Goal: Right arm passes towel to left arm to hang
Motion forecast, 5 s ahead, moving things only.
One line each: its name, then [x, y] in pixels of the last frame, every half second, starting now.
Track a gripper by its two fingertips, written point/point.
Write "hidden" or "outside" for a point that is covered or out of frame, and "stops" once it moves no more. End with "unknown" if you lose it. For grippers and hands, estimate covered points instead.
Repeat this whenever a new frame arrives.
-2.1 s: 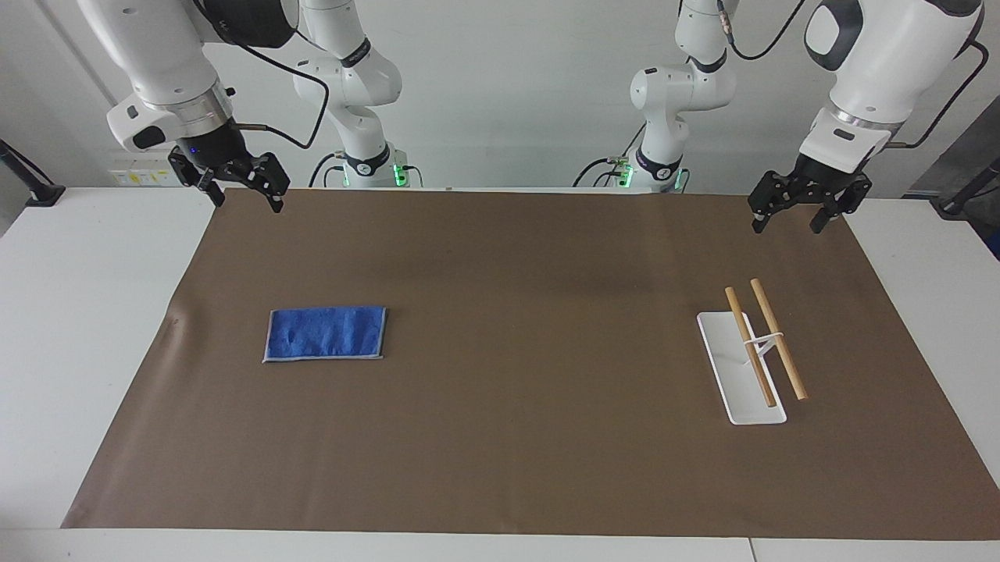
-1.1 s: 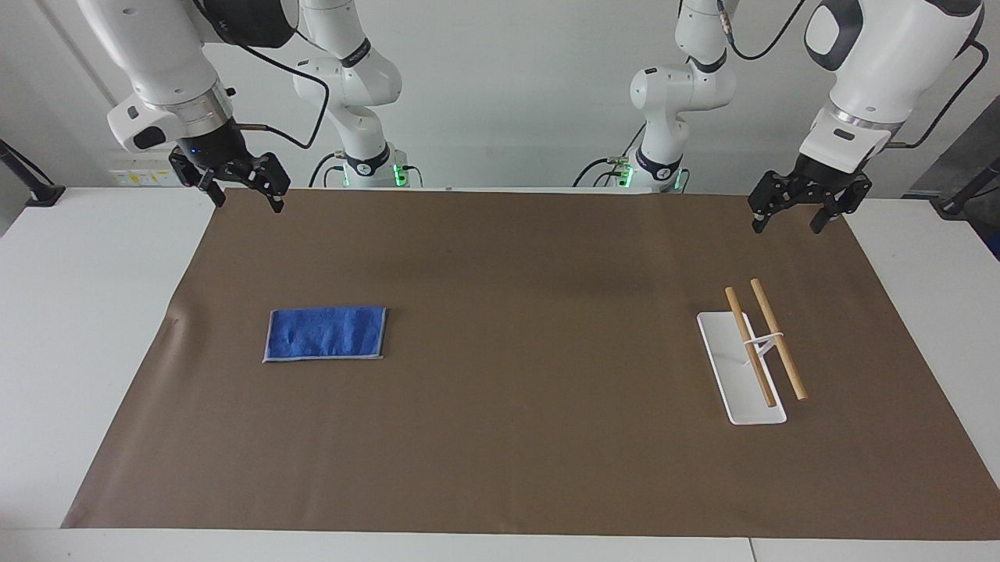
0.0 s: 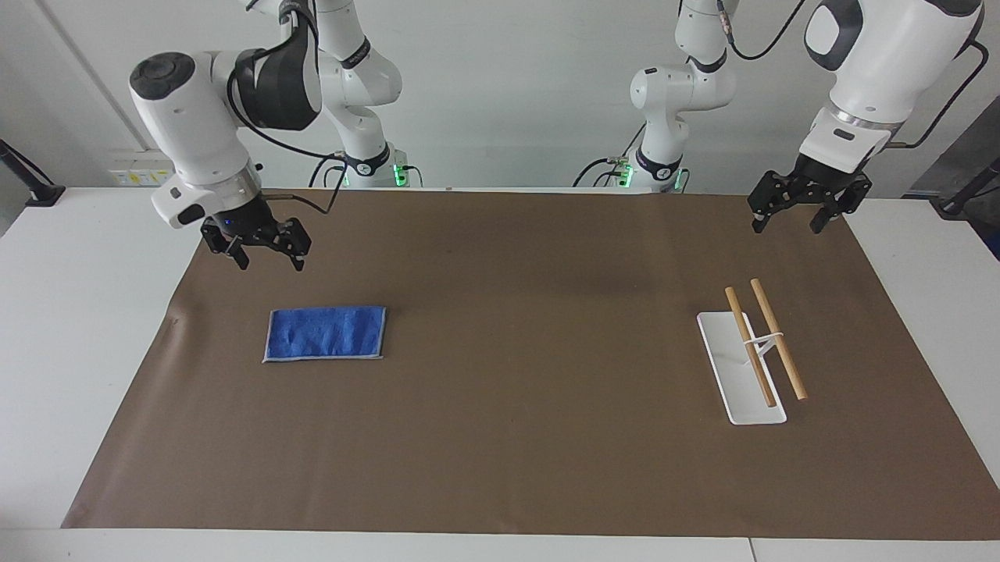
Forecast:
blue towel: [325, 333] [325, 333] [325, 333] [325, 333] [328, 335] [338, 341] [356, 349] [398, 343] [477, 324] [550, 305] [593, 285]
robot's left gripper: [760, 229]/[814, 229] [760, 229]/[814, 229] [760, 229]/[814, 229] [760, 229]/[814, 229] [760, 229]/[814, 229] [760, 229]/[814, 229] [758, 231]/[811, 230] [758, 242]/[803, 230] [760, 249]/[793, 228] [735, 266]/[743, 238] [695, 284]/[688, 257]
robot's right gripper: [246, 263]/[298, 265] [278, 325]/[323, 323] [288, 332]/[330, 329] [293, 336]/[334, 332] [300, 338]/[329, 334] [317, 339]/[319, 339] [337, 335]/[338, 335] [382, 329]/[384, 329] [453, 310]/[453, 310] [537, 292]/[537, 292] [574, 273]/[574, 274]

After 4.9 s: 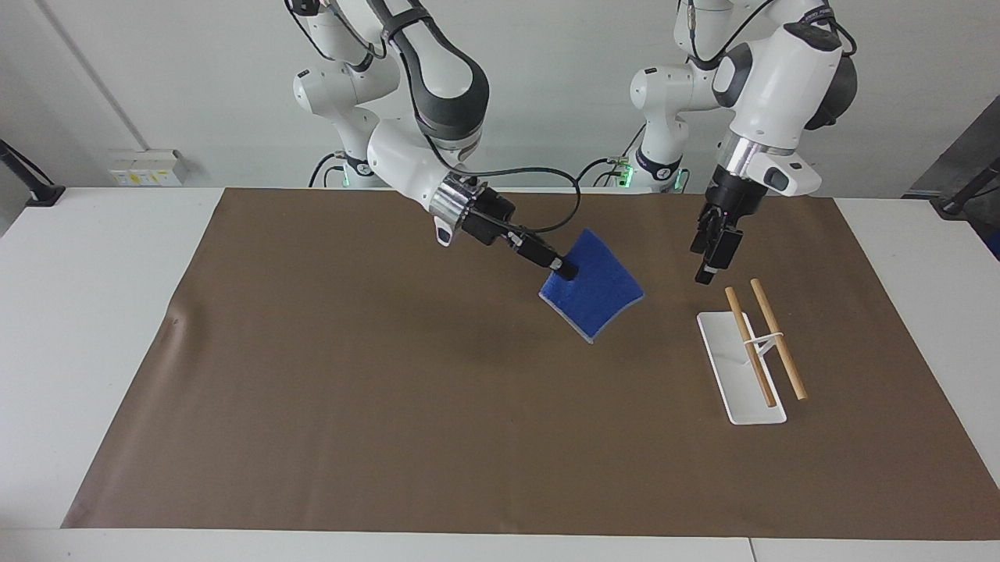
blue towel: [592, 286] [603, 278] [605, 276] [605, 276] [602, 276] [600, 286] [598, 302] [615, 310] [664, 338] [702, 341] [749, 341]
robot's left gripper: [703, 281]/[697, 253] [676, 290]/[658, 264] [658, 310]/[639, 285] [653, 313]/[637, 294] [643, 310]/[638, 303] [641, 309]/[640, 309] [641, 310]/[641, 309] [647, 312]/[648, 311] [684, 332]/[684, 332] [726, 343]/[726, 342] [800, 340]/[800, 339]
robot's right gripper: [573, 274]/[573, 275] [583, 268]/[583, 269] [584, 268]/[584, 268] [585, 267]/[585, 267] [585, 267]/[585, 267] [584, 268]/[584, 269] [565, 277]/[567, 279] [498, 315]/[529, 302] [389, 351]/[437, 340] [315, 342]/[368, 337] [248, 280]/[305, 281]

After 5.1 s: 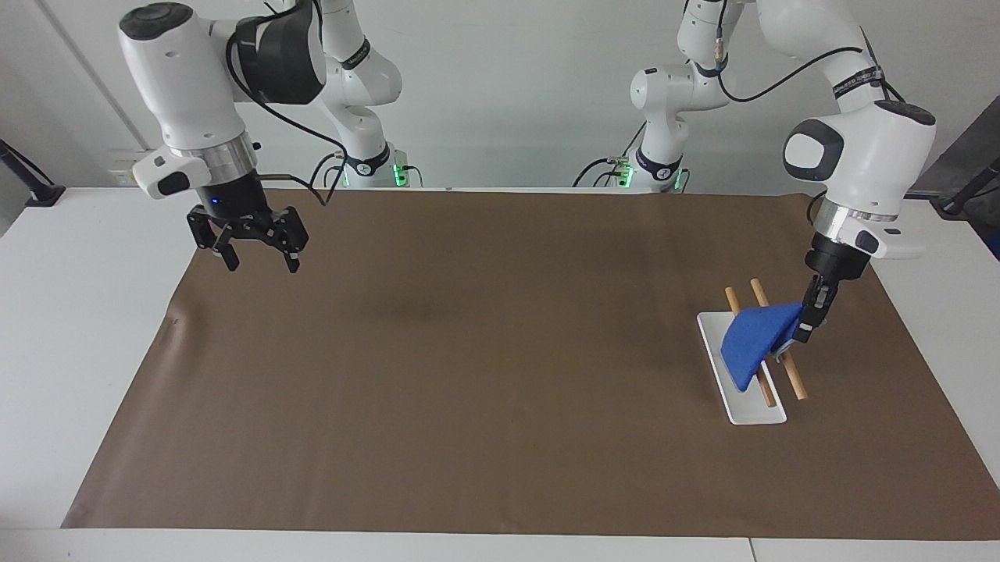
blue towel: [758, 340] [769, 341] [779, 339] [776, 340] [770, 344] stops
robot's left gripper: [803, 339]/[804, 339] [829, 337]/[829, 337] [855, 333]/[855, 332] [846, 335]/[846, 334] [838, 345]/[838, 344] [834, 354]/[834, 353] [827, 364]/[827, 363] [822, 377]/[821, 376] [826, 384]/[826, 382] [844, 397]/[840, 374] [863, 394]/[860, 363]
robot's right gripper: [235, 265]/[291, 267] [196, 202]/[250, 209] [209, 198]/[261, 205] [200, 194]/[251, 202] [209, 194]/[262, 201] [211, 196]/[264, 202] stops

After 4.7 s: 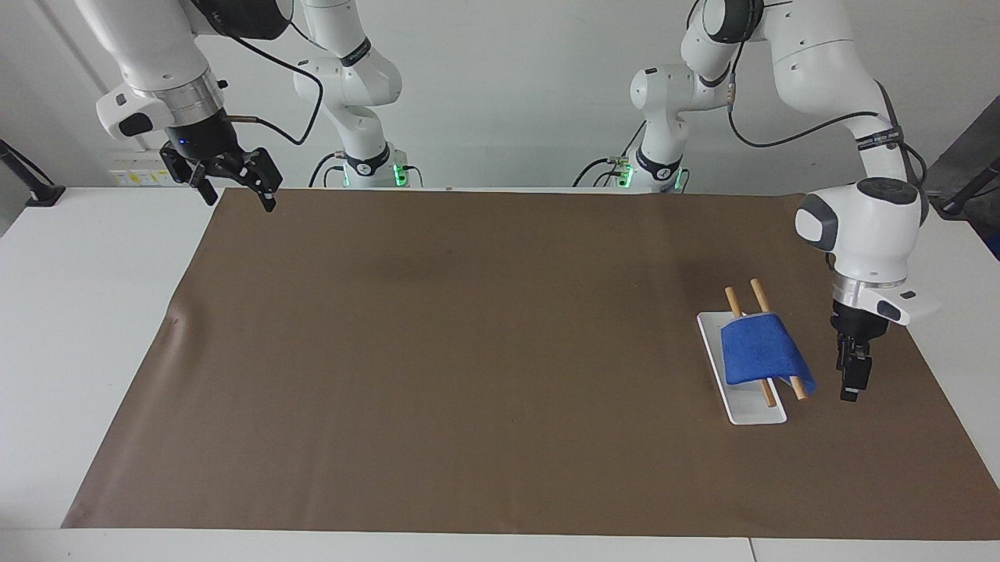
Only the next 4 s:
robot's left gripper: [851, 399]/[846, 372] [860, 383]/[864, 352] [822, 337]/[849, 317] [800, 291]/[835, 278] [799, 241]/[838, 230] [794, 221]/[846, 212] stops

